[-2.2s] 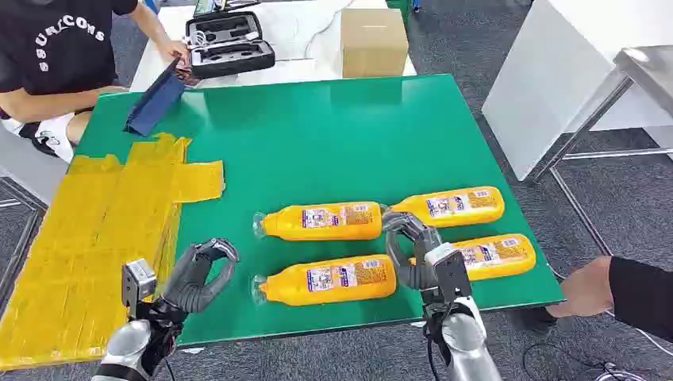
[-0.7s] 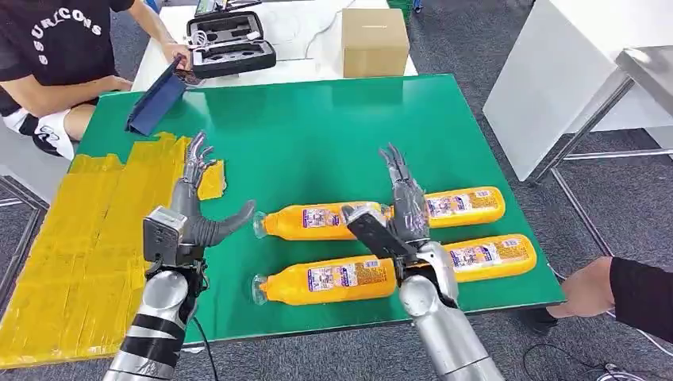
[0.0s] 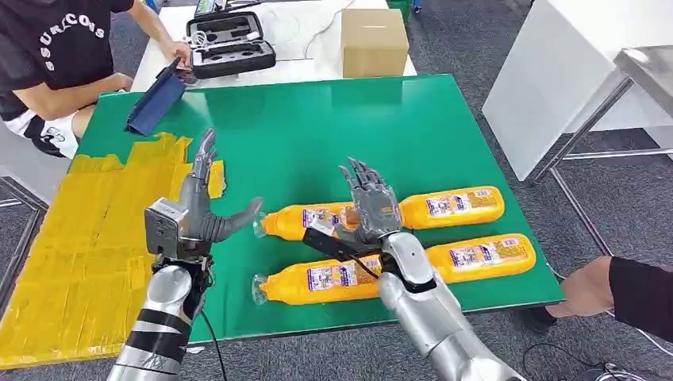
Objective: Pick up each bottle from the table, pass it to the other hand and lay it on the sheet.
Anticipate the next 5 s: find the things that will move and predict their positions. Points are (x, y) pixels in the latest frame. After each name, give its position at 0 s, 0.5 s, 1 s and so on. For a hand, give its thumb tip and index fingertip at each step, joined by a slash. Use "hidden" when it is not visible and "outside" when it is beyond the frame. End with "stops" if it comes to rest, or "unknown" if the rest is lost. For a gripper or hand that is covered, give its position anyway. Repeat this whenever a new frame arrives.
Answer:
orange detergent bottle: (321, 221) (321, 219) (321, 218) (321, 219) (321, 217) (319, 200) (325, 167) (340, 136) (323, 131) (293, 150) (262, 173)
left robot hand: (260, 199)/(211, 129) (269, 189)/(223, 118) (281, 188)/(240, 115) (289, 187)/(250, 114) (294, 187)/(257, 115) (293, 188)/(256, 117) (279, 181)/(233, 115) (255, 169)/(199, 115) (281, 186)/(249, 117) (287, 191)/(261, 118) (283, 191)/(258, 119)
right robot hand: (339, 226)/(341, 166) (339, 226)/(340, 168) (345, 229)/(346, 186) (348, 233)/(348, 194) (350, 234)/(349, 195) (351, 226)/(353, 184) (359, 207)/(366, 160) (363, 191)/(381, 147) (342, 190)/(366, 143) (312, 207)/(335, 160) (282, 227)/(302, 180)
human hand on the right: (172, 59)/(188, 61) (172, 59)/(188, 61) (171, 58)/(188, 59) (166, 61)/(186, 61) (160, 66)/(184, 63) (163, 65)/(185, 62) (169, 58)/(186, 59) stops

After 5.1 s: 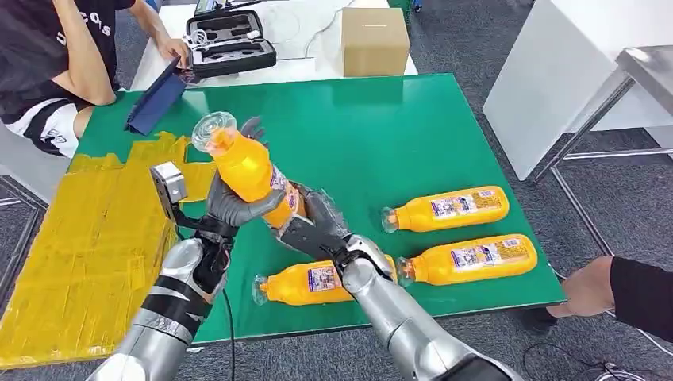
orange detergent bottle: (256, 178) (257, 183) (242, 168) (216, 140) (190, 123) (161, 148) (137, 177) (137, 202) (138, 223) stops
left robot hand: (283, 192)/(258, 119) (278, 186)/(256, 138) (261, 168)/(239, 130) (238, 144)/(211, 105) (216, 129)/(189, 90) (201, 156)/(189, 114) (189, 189)/(186, 145) (191, 206)/(184, 168) (196, 220)/(187, 183) (215, 223)/(206, 169) (229, 215)/(212, 153)
right robot hand: (276, 231)/(296, 184) (277, 237)/(298, 192) (282, 235)/(305, 180) (290, 226)/(317, 153) (296, 220)/(328, 131) (295, 223)/(335, 125) (293, 228)/(340, 122) (294, 227)/(338, 124) (294, 227)/(336, 127) (293, 229)/(333, 131) (291, 238)/(318, 149)

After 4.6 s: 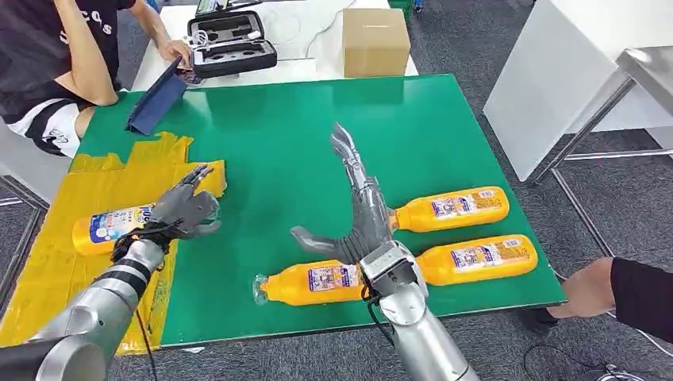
orange detergent bottle: (328, 280) (328, 280) (328, 280) (329, 277) (331, 272) (331, 259) (330, 248) (334, 239) (341, 220) (336, 200) (328, 187)
left robot hand: (219, 224)/(210, 166) (232, 212)/(212, 150) (247, 221)/(224, 152) (255, 231)/(232, 160) (258, 236)/(235, 164) (264, 241)/(241, 166) (269, 242)/(247, 167) (267, 240)/(246, 165) (260, 234)/(237, 160) (253, 217)/(229, 157) (261, 212)/(240, 159)
right robot hand: (292, 229)/(332, 132) (291, 240)/(314, 153) (304, 281)/(301, 211) (327, 304)/(315, 242) (346, 297)/(341, 235) (357, 283)/(352, 229) (361, 270)/(354, 225) (363, 265)/(359, 219) (366, 255)/(372, 208) (358, 241)/(375, 193) (340, 229)/(366, 181)

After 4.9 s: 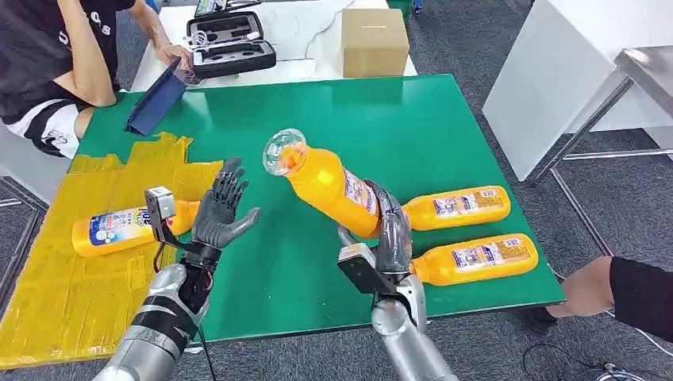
orange detergent bottle: (328, 187) (327, 186) (315, 185) (289, 194) (260, 209) (259, 209) (260, 209) (260, 208) (260, 205) (260, 205) (205, 189)
left robot hand: (259, 209)/(237, 159) (270, 220)/(256, 161) (276, 222)/(257, 166) (279, 225)/(263, 164) (278, 227)/(269, 158) (278, 226)/(269, 165) (279, 226)/(272, 180) (280, 225)/(273, 188) (279, 222)/(271, 184) (279, 222)/(271, 184) (234, 202)/(213, 167)
right robot hand: (341, 229)/(367, 181) (335, 225)/(363, 180) (328, 224)/(352, 177) (309, 234)/(325, 186) (287, 250)/(294, 203) (287, 252)/(292, 206) (288, 254)/(293, 207) (287, 257)/(297, 201) (283, 256)/(300, 192) (283, 256)/(300, 193) (316, 245)/(352, 180)

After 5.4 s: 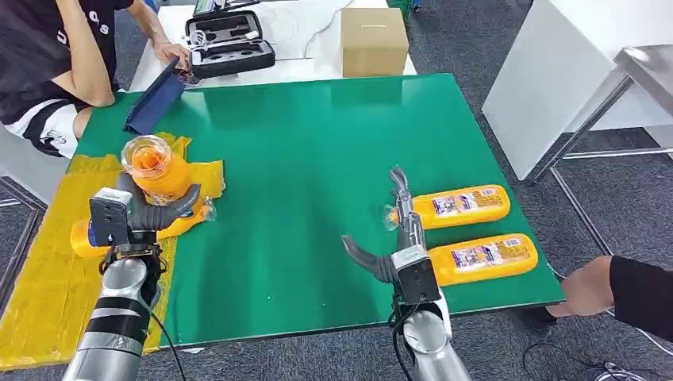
orange detergent bottle: (138, 226) (138, 226) (138, 226) (138, 227) (140, 225) (142, 222) (137, 219) (134, 197) (149, 156) (165, 114) (175, 89)
orange detergent bottle: (161, 176) (181, 184) (153, 197) (132, 205) (131, 201) (144, 201) (137, 201) (108, 186) (134, 198) (159, 209) (178, 212)
left robot hand: (198, 186)/(166, 154) (197, 203)/(161, 157) (179, 213)/(163, 167) (164, 219)/(160, 174) (163, 217)/(160, 172) (176, 218)/(173, 175) (170, 219)/(164, 173) (146, 207)/(136, 157) (167, 216)/(160, 169) (187, 225)/(184, 181) (200, 227)/(199, 186)
right robot hand: (343, 237)/(393, 170) (348, 234)/(400, 166) (353, 234)/(405, 168) (359, 235)/(413, 170) (368, 235)/(425, 173) (374, 237)/(431, 177) (378, 243)/(434, 185) (378, 245)/(434, 188) (372, 237)/(425, 180) (365, 230)/(417, 172) (359, 225)/(410, 167)
human hand on the left: outside outside outside outside outside outside (108, 174)/(80, 206) (102, 148)/(80, 165) (109, 136)/(100, 150) (115, 124)/(120, 135) (100, 132)/(105, 147)

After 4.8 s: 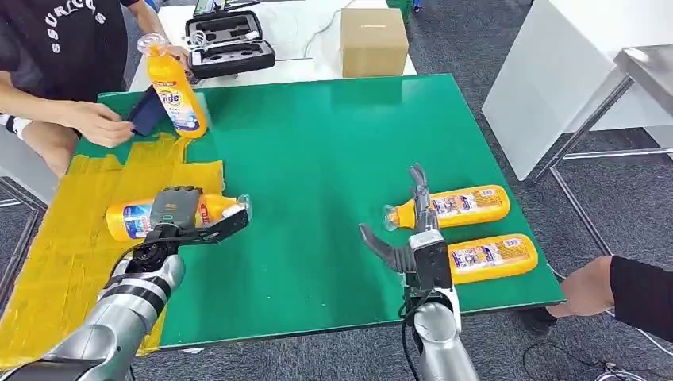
orange detergent bottle: (175, 216) (182, 206) (184, 199) (183, 203) (182, 206) (181, 208) (181, 208) (181, 208) (181, 208) (180, 209) (158, 205)
orange detergent bottle: (472, 260) (472, 260) (472, 260) (472, 260) (472, 260) (472, 260) (481, 262) (496, 265) stops
left robot hand: (200, 231)/(199, 188) (201, 222)/(199, 183) (200, 222)/(199, 181) (219, 227)/(200, 169) (239, 233)/(201, 158) (250, 247)/(202, 158) (253, 248)/(205, 158) (256, 244)/(210, 154) (258, 242)/(210, 152) (261, 240)/(213, 153) (264, 235)/(220, 148)
right robot hand: (361, 225)/(412, 167) (355, 225)/(406, 167) (354, 226)/(404, 168) (358, 229)/(408, 172) (362, 232)/(412, 175) (370, 245)/(407, 185) (415, 248)/(432, 200) (434, 234)/(455, 189) (442, 228)/(469, 180) (444, 221)/(471, 168) (450, 218)/(465, 165)
human hand on the left: (119, 117)/(133, 126) (71, 156)/(64, 178) (67, 168)/(59, 190) (73, 155)/(65, 178) (79, 142)/(70, 165) (82, 136)/(71, 159) (79, 140)/(73, 162) (78, 131)/(75, 151) (73, 111)/(80, 127) (171, 173)/(166, 195) (142, 179)/(123, 205)

